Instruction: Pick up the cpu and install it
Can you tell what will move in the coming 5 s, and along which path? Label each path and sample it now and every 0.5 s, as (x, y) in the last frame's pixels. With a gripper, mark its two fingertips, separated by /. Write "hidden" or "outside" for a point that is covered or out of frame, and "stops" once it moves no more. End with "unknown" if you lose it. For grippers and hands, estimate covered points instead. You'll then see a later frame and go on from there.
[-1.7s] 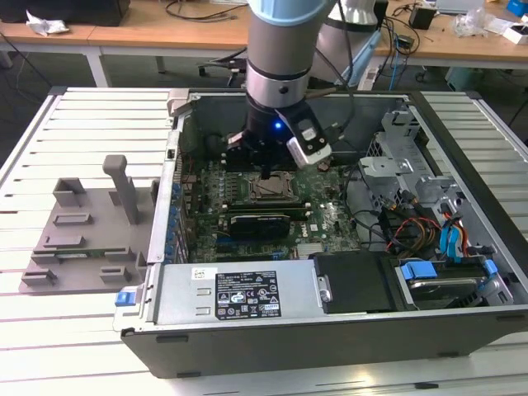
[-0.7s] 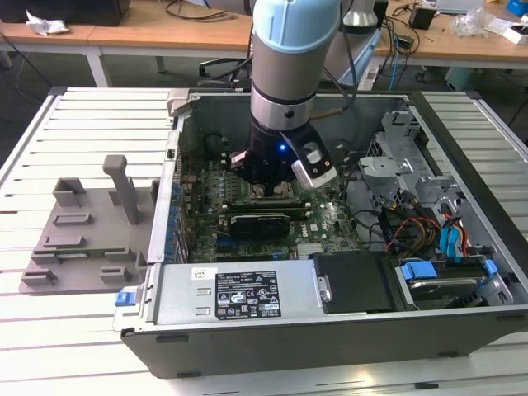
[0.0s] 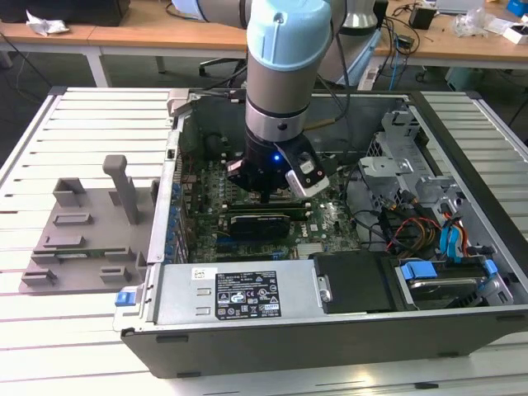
gripper: (264, 201)/(264, 201) (262, 202)/(262, 202) (254, 202)/(254, 202) (248, 202)/(248, 202) (247, 201)/(247, 201) (247, 201)/(247, 201) (247, 200)/(247, 200) (247, 200)/(247, 200) (248, 196)/(247, 196) (250, 191)/(250, 191) (259, 192)/(258, 192)

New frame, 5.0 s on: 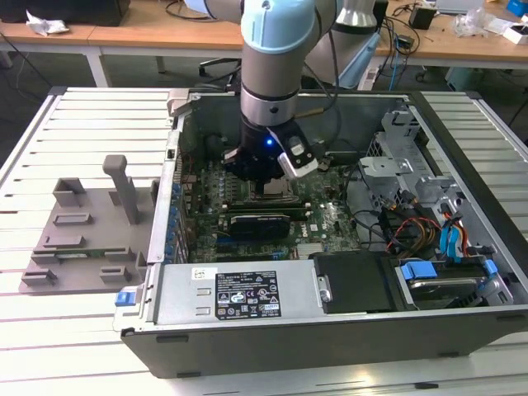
gripper: (259, 192)/(258, 192) (272, 189)/(271, 189) (273, 186)/(273, 186) (274, 182)/(273, 182) (274, 176)/(274, 176) (275, 168)/(275, 168) (276, 163)/(276, 163) (277, 159)/(276, 159) (278, 152)/(277, 152) (279, 139)/(279, 139) (280, 132)/(280, 132)

